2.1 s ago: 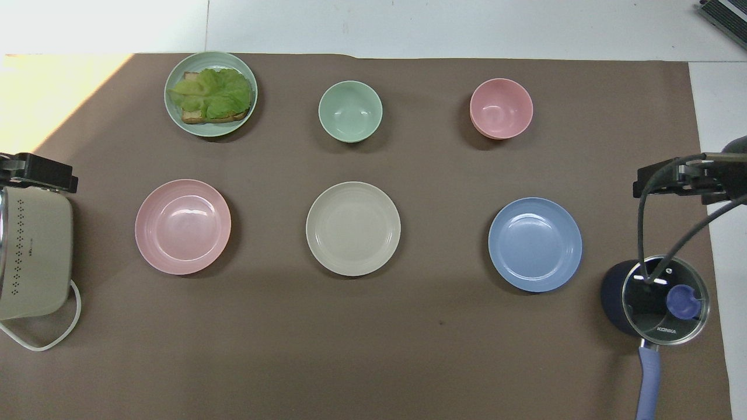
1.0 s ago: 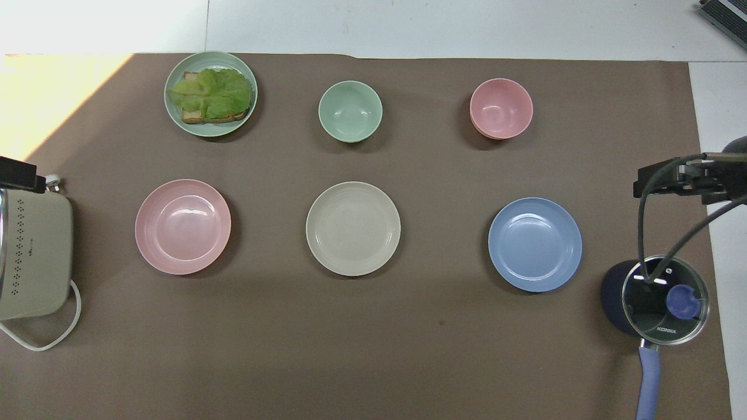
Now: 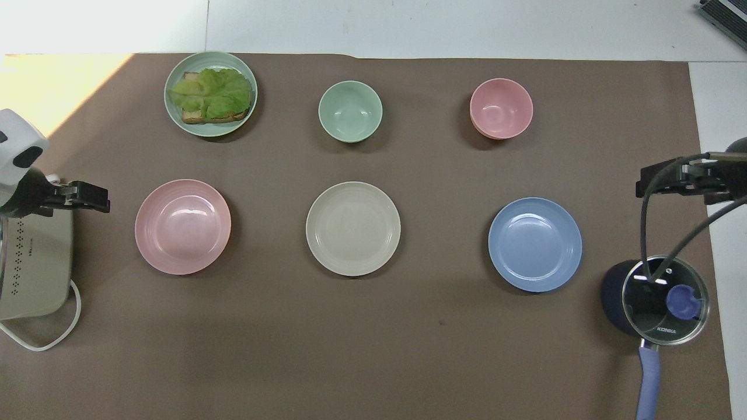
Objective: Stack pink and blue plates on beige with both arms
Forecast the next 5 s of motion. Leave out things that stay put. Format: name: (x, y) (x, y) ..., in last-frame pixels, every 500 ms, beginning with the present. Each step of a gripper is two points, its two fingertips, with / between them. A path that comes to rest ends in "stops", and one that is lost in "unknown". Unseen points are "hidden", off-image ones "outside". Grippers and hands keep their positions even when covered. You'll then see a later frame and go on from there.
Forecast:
pink plate: (183, 226) (183, 226) (183, 226) (183, 229) (181, 233) (196, 233) (251, 218) (345, 224) (352, 227) stops
robot's left gripper: (104, 208)/(50, 213) (133, 227)/(88, 234) (161, 237)/(119, 245) (157, 239)/(117, 248) (146, 248)/(129, 252) (131, 250)/(129, 250) (184, 235)/(181, 236) (300, 239)/(298, 240) (297, 223)/(272, 234) (185, 202)/(137, 204) (97, 191)/(29, 192)
robot's right gripper: (706, 195)/(641, 189) (706, 195)/(641, 189) (706, 195)/(641, 189) (706, 195)/(642, 189) (706, 195)/(642, 189) (706, 195)/(642, 189) (706, 195)/(642, 189) (710, 196)/(645, 189) (710, 196)/(646, 189) (709, 191)/(645, 184) (669, 182)/(612, 176)

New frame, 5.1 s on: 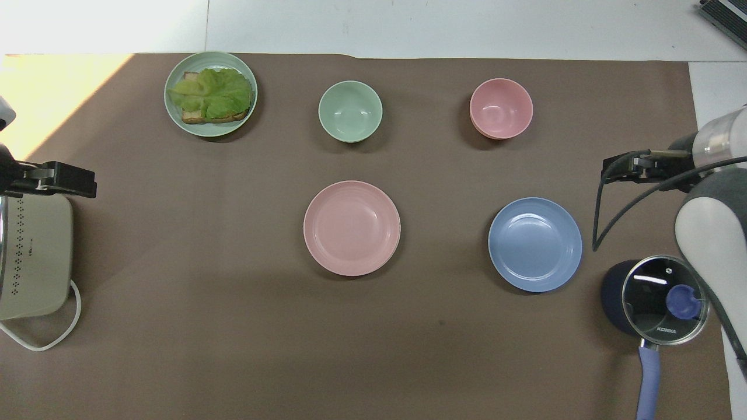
blue plate: (535, 244) (535, 244) (535, 244) (535, 244) (532, 242) (523, 237) (485, 220) (409, 210) (366, 217) (354, 223) (353, 226)
robot's right gripper: (660, 183)/(605, 177) (608, 206)/(563, 201) (596, 226)/(555, 224) (602, 234)/(563, 233) (585, 240)/(560, 241) (569, 233)/(567, 233) (529, 214)/(527, 214) (461, 211)/(459, 211) (408, 223)/(406, 223) (404, 225)/(399, 225) (420, 229)/(385, 222)

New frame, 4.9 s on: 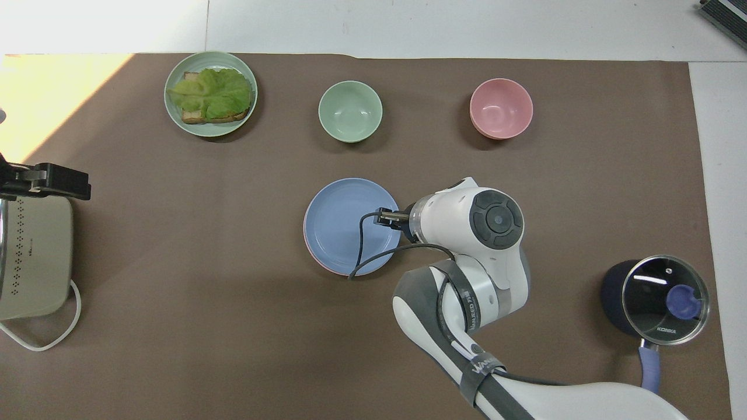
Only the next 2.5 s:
robot's right gripper: (413, 227)/(385, 222) (512, 212)/(466, 201) (637, 200)/(584, 185) (730, 199)/(665, 183) (730, 190)/(663, 174) (723, 190)/(657, 177)

